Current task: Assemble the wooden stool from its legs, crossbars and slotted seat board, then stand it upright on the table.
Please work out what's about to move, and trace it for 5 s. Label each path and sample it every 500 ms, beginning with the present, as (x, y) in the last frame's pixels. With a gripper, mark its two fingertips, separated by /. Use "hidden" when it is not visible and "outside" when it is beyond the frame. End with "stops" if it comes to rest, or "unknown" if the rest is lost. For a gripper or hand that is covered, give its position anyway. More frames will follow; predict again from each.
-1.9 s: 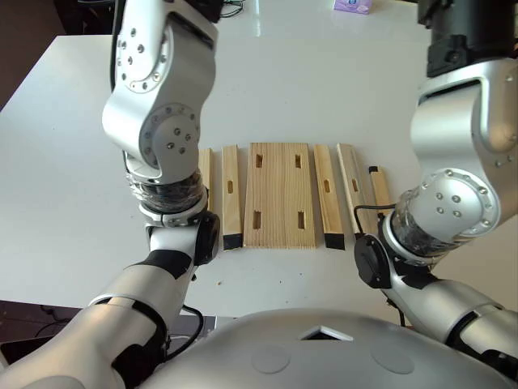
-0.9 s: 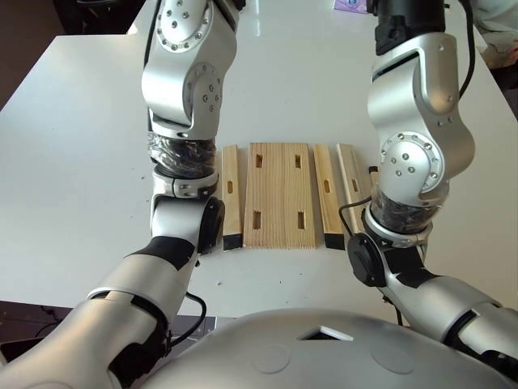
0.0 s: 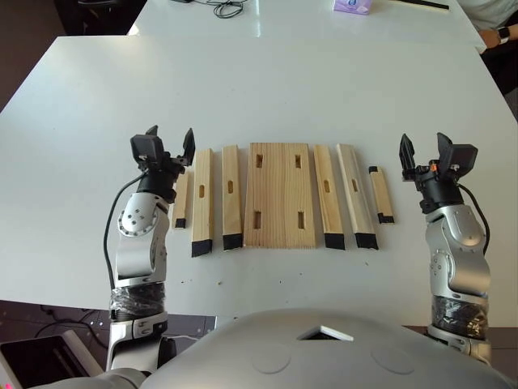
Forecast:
short wooden crossbar with one black end: (180, 199) (180, 199) (180, 199) (180, 199) (180, 199) (177, 199) (144, 70) (332, 75) (341, 109) (349, 114) (351, 124)
left gripper: (156, 125)/(191, 128) (144, 156)/(178, 165) (156, 194)/(187, 211) (164, 199)/(192, 212) (167, 195)/(193, 205) (165, 198)/(184, 203) (139, 83)/(154, 81) (307, 87)/(321, 105) (319, 116)/(329, 135) (327, 122)/(336, 141) (331, 125)/(339, 145)
right gripper: (404, 134)/(439, 133) (423, 144)/(461, 145) (429, 144)/(468, 148) (426, 142)/(465, 145) (420, 139)/(458, 140) (420, 138)/(457, 141) (426, 117)/(462, 119) (374, 98)/(374, 79) (357, 109)/(342, 82) (337, 117)/(330, 99) (329, 128)/(326, 113)

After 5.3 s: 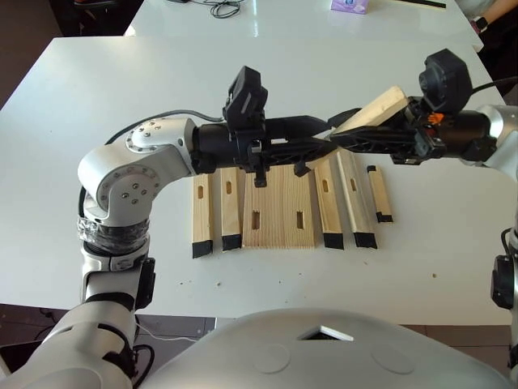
short wooden crossbar with one black end: (350, 131) (370, 150) (373, 158) (376, 166) (380, 174) (379, 178) (378, 177) (376, 176) (374, 179) (374, 184) (371, 186)
pale slotted wooden leg with black end: (357, 196) (357, 196) (357, 196) (357, 196) (357, 196) (356, 197) (355, 198) (355, 198) (355, 199) (356, 203) (357, 207)
left gripper: (332, 126)/(338, 146) (255, 149)/(268, 180) (257, 150)/(270, 181) (258, 151)/(272, 182) (260, 152)/(274, 182) (261, 152)/(275, 182) (263, 152)/(277, 182) (265, 152)/(278, 182) (265, 152)/(279, 183) (266, 153)/(280, 184) (269, 154)/(282, 186)
right gripper: (329, 137)/(327, 121) (351, 160)/(354, 143) (356, 167)/(358, 151) (360, 175)/(363, 159) (365, 182)/(367, 167) (364, 186)/(367, 170) (364, 185)/(366, 169) (362, 184)/(364, 168) (360, 188)/(362, 171) (360, 194)/(361, 178) (357, 196)/(357, 180)

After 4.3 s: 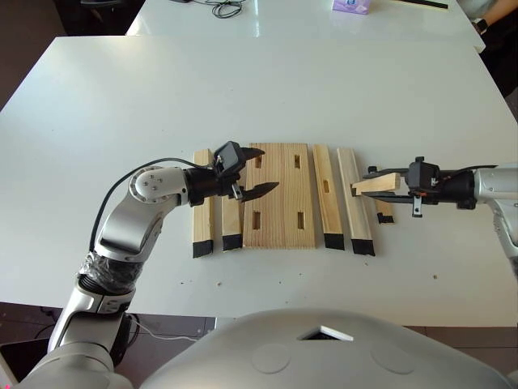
short wooden crossbar with one black end: (375, 184) (372, 185) (370, 186) (368, 187) (369, 184) (365, 183) (364, 183) (366, 183) stops
pale slotted wooden leg with black end: (355, 202) (357, 206) stops
left gripper: (265, 152)/(279, 183) (268, 154)/(282, 185) (270, 155)/(284, 187) (272, 156)/(286, 188) (272, 154)/(286, 186) (271, 150)/(285, 181) (271, 149)/(285, 180) (270, 147)/(285, 178) (270, 146)/(285, 177) stops
right gripper: (361, 193)/(363, 177) (358, 195)/(359, 179) (356, 198)/(354, 182) (354, 198)/(352, 183) (354, 192)/(354, 178) (347, 193)/(349, 176) (339, 199)/(346, 172) (347, 183)/(354, 154) (355, 167)/(363, 136) (324, 120)/(336, 87) (326, 120)/(337, 86)

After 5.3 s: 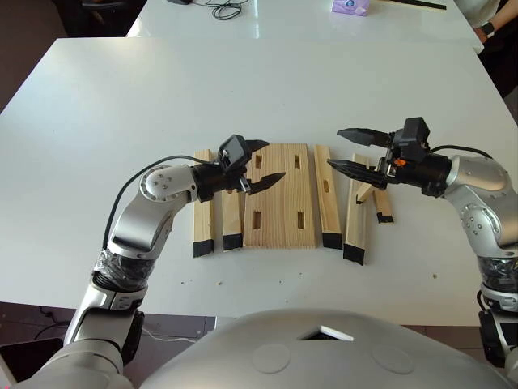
short wooden crossbar with one black end: (371, 185) (373, 184) (370, 183) (374, 177) (395, 176) (401, 182) (401, 182) (402, 152) (403, 103) (398, 61) (365, 45)
pale slotted wooden leg with black end: (357, 209) (357, 209) (357, 207) (355, 201) (363, 193) (373, 192) (373, 192) (370, 165) (366, 120) (355, 82) (321, 72)
left gripper: (270, 143)/(286, 173) (266, 146)/(283, 176) (264, 149)/(281, 178) (264, 150)/(281, 179) (260, 152)/(278, 180) (254, 152)/(274, 178) (252, 151)/(273, 177) (256, 136)/(278, 158) (263, 112)/(286, 127) (270, 89)/(294, 99) (279, 73)/(301, 79)
right gripper: (326, 160)/(337, 132) (329, 229)/(332, 199) (331, 277)/(330, 248) (338, 282)/(340, 255) (355, 247)/(364, 225) (369, 216)/(387, 202) (371, 220)/(392, 208) (369, 202)/(391, 192) (370, 165)/(391, 156) (366, 133)/(387, 125) (344, 128)/(365, 116)

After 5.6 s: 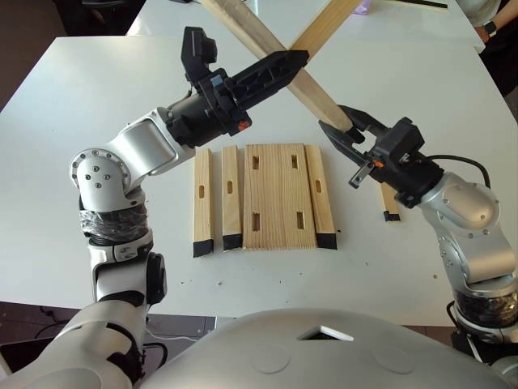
short wooden crossbar with one black end: (326, 25) (326, 27) (325, 29) (325, 32) (325, 39) (325, 41) (303, 98) (287, 152) (284, 178) (286, 192) (281, 205)
pale slotted wooden leg with black end: (279, 61) (277, 65) (275, 69) (274, 74) (277, 83) (269, 79) (238, 111) (223, 151) (224, 177) (226, 191) (221, 205)
left gripper: (290, 53)/(309, 54) (288, 59)/(306, 61) (286, 64)/(303, 67) (284, 71)/(301, 74) (285, 80)/(302, 82) (278, 77)/(295, 80) (257, 112)/(268, 127) (245, 151)/(252, 175) (245, 173)/(251, 198) (248, 186)/(252, 212) (243, 199)/(246, 225)
right gripper: (319, 121)/(338, 105) (319, 124)/(336, 108) (319, 127)/(335, 111) (319, 131)/(334, 114) (321, 138)/(335, 119) (333, 167)/(346, 142) (353, 189)/(367, 161) (362, 191)/(377, 164) (362, 191)/(378, 163) (361, 190)/(377, 163) (359, 194)/(374, 165)

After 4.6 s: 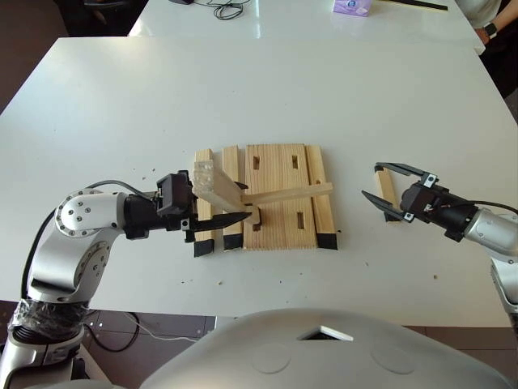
short wooden crossbar with one black end: (287, 194) (280, 208) (284, 219) (287, 210) (289, 202) (291, 195) stops
slotted wooden leg with black end: (202, 203) (202, 203) (202, 203) (202, 203) (202, 203) (202, 203) (204, 203) (197, 198) (196, 197) (198, 195) (203, 190)
slotted wooden seat board: (278, 197) (273, 206) (275, 204) (278, 198) (281, 193) (283, 188) stops
pale slotted wooden leg with black end: (226, 193) (219, 208) (224, 216) (228, 208) (232, 200) (236, 194) (236, 194) (236, 194) (236, 194) (237, 191) (238, 190)
left gripper: (248, 187)/(253, 213) (241, 202)/(244, 228) (248, 208)/(249, 235) (231, 195)/(237, 223) (215, 182)/(226, 212) (196, 176)/(214, 204) (185, 216)/(213, 232) (170, 215)/(197, 230) (176, 211)/(200, 223) (182, 206)/(204, 216) (185, 199)/(206, 207)

